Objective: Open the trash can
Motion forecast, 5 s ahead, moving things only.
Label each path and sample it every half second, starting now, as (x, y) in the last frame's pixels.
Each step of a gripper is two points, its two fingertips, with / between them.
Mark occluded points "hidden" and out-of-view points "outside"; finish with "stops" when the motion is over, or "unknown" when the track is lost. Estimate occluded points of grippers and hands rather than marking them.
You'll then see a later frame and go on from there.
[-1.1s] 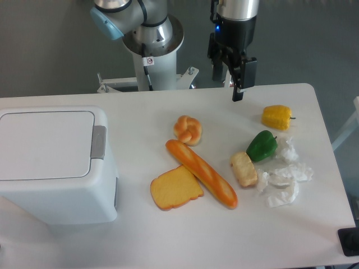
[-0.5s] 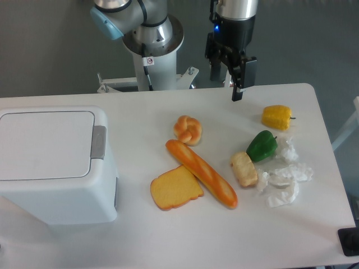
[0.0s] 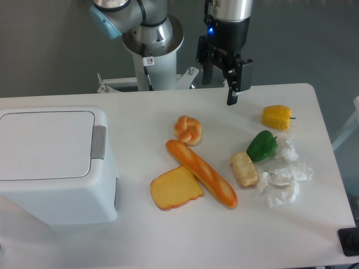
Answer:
gripper: (231, 102)/(208, 83) (214, 112)/(183, 94) (197, 114)/(162, 96) (182, 118)/(146, 100) (186, 120)/(146, 104) (173, 129)/(132, 113) (162, 138)/(119, 124) (150, 148)/(109, 135) (144, 153)/(103, 140) (144, 156)/(104, 143) (142, 159)/(102, 145)

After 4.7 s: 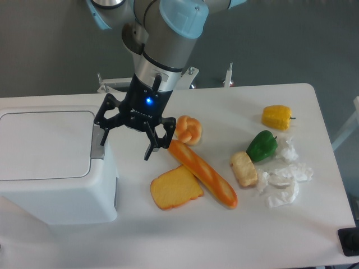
white trash can lid: (45, 145) (45, 145) (45, 145) (45, 145) (45, 145) (45, 145) (13, 139) (4, 137) stops
gripper: (144, 157)/(104, 143) (140, 160)/(101, 146) (141, 162)/(102, 148) (141, 162)/(102, 149) (141, 163)/(102, 149) (141, 163)/(102, 149) (140, 164)/(101, 150) (139, 162)/(99, 148) (143, 160)/(102, 141) (178, 154)/(142, 138) (190, 153)/(156, 138)

